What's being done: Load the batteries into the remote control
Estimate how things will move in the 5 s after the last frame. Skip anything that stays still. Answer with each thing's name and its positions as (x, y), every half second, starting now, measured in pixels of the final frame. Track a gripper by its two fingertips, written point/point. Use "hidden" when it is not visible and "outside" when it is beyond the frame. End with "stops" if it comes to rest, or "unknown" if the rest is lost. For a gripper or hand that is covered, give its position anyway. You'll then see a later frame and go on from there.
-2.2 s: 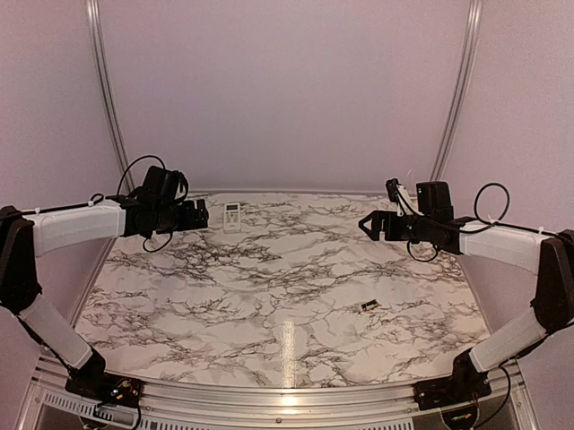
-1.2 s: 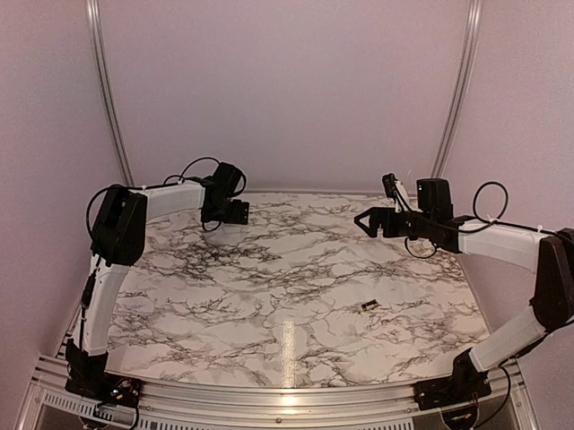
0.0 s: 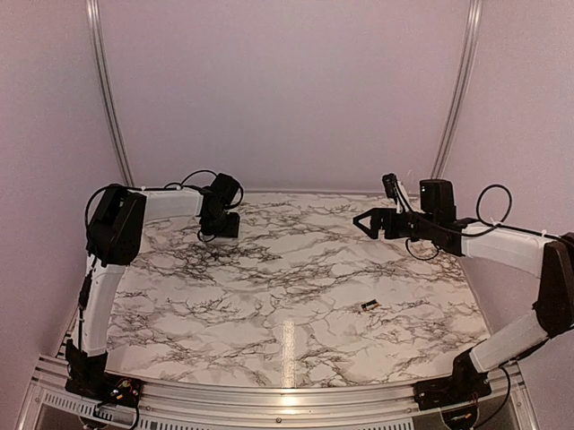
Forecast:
white remote control: hidden (248, 236) (251, 253) (254, 282) (258, 310) (260, 325) (261, 329) (270, 322) (280, 307) (285, 300) (284, 308)
white battery cover: hidden hidden hidden hidden hidden hidden hidden hidden (261, 304) (261, 309) (261, 319)
robot's left gripper: (216, 231)/(234, 232) (223, 238)/(241, 240) (251, 254)/(265, 261) (254, 274)/(260, 285) (247, 312)/(243, 323) (249, 325)/(244, 335) (249, 331)/(243, 340) (252, 314)/(247, 330) (231, 265)/(244, 292) (239, 283)/(243, 314) (261, 309)/(261, 322)
robot's right gripper: (353, 221)/(375, 220) (354, 225)/(372, 223) (367, 232)/(379, 222) (344, 268)/(351, 240) (310, 309)/(309, 267) (288, 344)/(283, 310) (287, 332)/(284, 317) (288, 327)/(288, 323) (305, 300)/(305, 294) (310, 297)/(310, 292) (307, 303)/(306, 298)

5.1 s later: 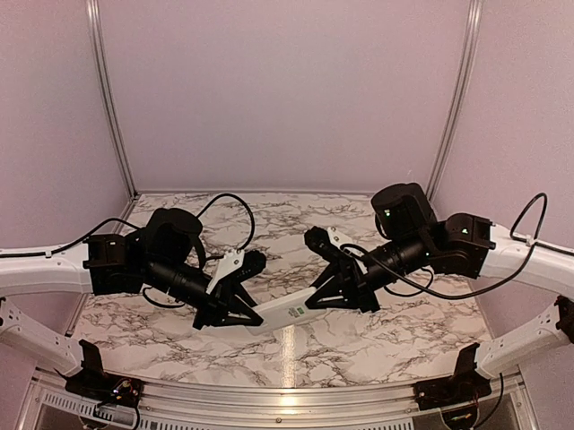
white remote control: (284, 311) (286, 289) (293, 255) (299, 247) (303, 249) (305, 248) (307, 245) (309, 245) (316, 242) (325, 241) (328, 234)
white battery cover: (261, 322) (266, 308) (274, 278) (281, 270) (286, 272) (288, 271) (292, 266) (294, 264) (300, 261) (306, 261) (307, 252)
robot's left gripper: (261, 316)/(261, 321) (266, 307)/(265, 312) (270, 262)/(270, 265) (284, 260)/(284, 262) (286, 262)/(286, 264) (281, 251)/(284, 256) (283, 266)/(291, 267) (293, 261)/(298, 257) (298, 258)/(301, 257) (302, 259)/(303, 259) (296, 260)/(301, 259)
robot's right gripper: (307, 303)/(307, 298) (312, 288)/(313, 251) (320, 246)/(326, 226) (303, 237)/(305, 230) (300, 232)/(300, 231) (304, 231)/(304, 231) (307, 229)/(308, 228) (309, 229)/(311, 229) (315, 225)/(317, 225) (326, 223)/(326, 223) (330, 216)/(330, 216)

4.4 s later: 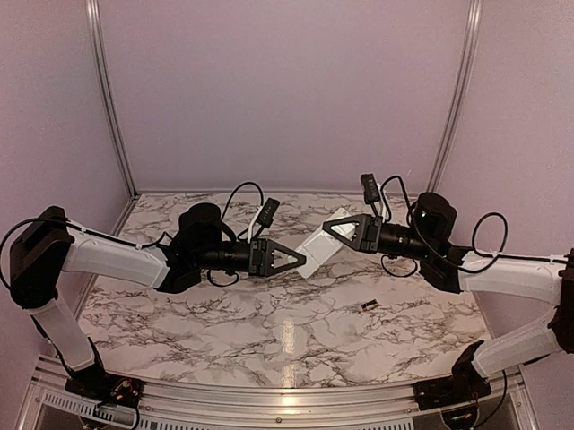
white remote control: (325, 242) (327, 235) (327, 235) (328, 236) (332, 237) (346, 236) (356, 237) (355, 242) (354, 251) (349, 263) (344, 269)
white battery cover: (306, 262) (307, 253) (306, 253) (309, 252) (309, 249) (293, 277) (279, 306) (274, 309) stops
robot's left gripper: (302, 260)/(303, 260) (296, 260)/(300, 259) (297, 260)/(301, 259) (300, 257)/(301, 257) (301, 256)/(302, 255) (278, 280)/(280, 280) (272, 311)/(273, 311) (259, 312)/(269, 308) (249, 257)/(267, 259) (305, 252)/(315, 260) (329, 277)/(333, 280)
robot's right gripper: (325, 224)/(326, 225) (330, 216)/(330, 217) (329, 217)/(329, 218) (328, 220)/(329, 221) (332, 223)/(333, 224) (361, 210)/(362, 211) (357, 224)/(358, 224) (356, 228)/(357, 228) (354, 236)/(354, 236) (349, 252)/(349, 252) (339, 256)/(339, 255)

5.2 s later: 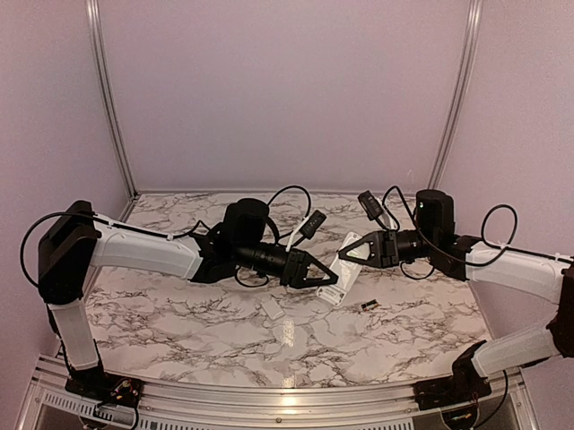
white remote control: (343, 270) (345, 260) (363, 244) (399, 220) (412, 213) (412, 213) (411, 216) (410, 222) (410, 226) stops
robot's left gripper: (334, 279)/(336, 280) (338, 270)/(339, 271) (322, 252)/(337, 259) (320, 248)/(344, 264) (353, 286)/(370, 309) (360, 291)/(372, 309) (367, 298)/(376, 310) (365, 303)/(369, 308) (350, 305)/(351, 308) (342, 309)/(344, 313) (342, 310)/(343, 313)
robot's right gripper: (339, 255)/(339, 255) (340, 249)/(338, 248) (358, 232)/(357, 232) (402, 204)/(403, 205) (411, 201)/(411, 202) (411, 201)/(411, 202) (411, 203)/(412, 205) (410, 208)/(411, 210) (409, 214)/(410, 216) stops

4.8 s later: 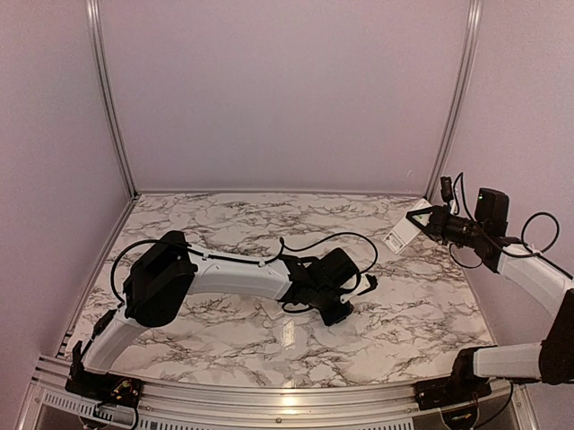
white remote control: (409, 226) (407, 228) (405, 236) stops
robot's left gripper: (343, 309)/(345, 312) (321, 317)/(322, 320) (288, 327)/(290, 330) (282, 320)/(288, 330) (271, 316)/(280, 331) (263, 312)/(272, 324) (256, 318)/(261, 328) (267, 324)/(269, 332) (284, 315)/(285, 322) (286, 312)/(287, 318) (284, 311)/(285, 317)
robot's right gripper: (408, 215)/(409, 217) (407, 217)/(408, 218) (404, 225)/(405, 227) stops

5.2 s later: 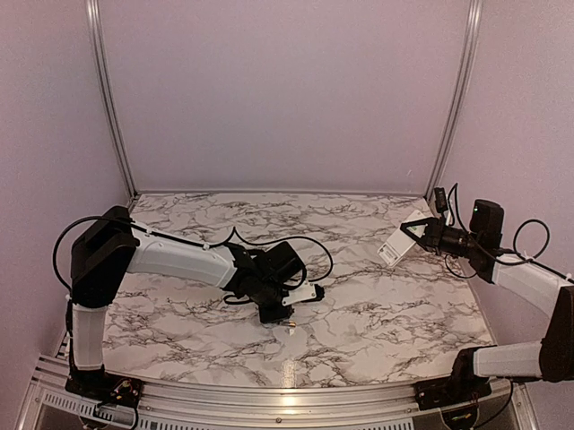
robot's left gripper: (285, 308)/(285, 313) (284, 307)/(284, 309) (261, 294)/(263, 295) (243, 309)/(245, 308) (241, 315)/(248, 312) (232, 304)/(255, 300) (239, 249)/(260, 283) (242, 282)/(242, 315) (245, 297)/(243, 321) (246, 303)/(244, 318) (245, 311)/(245, 319)

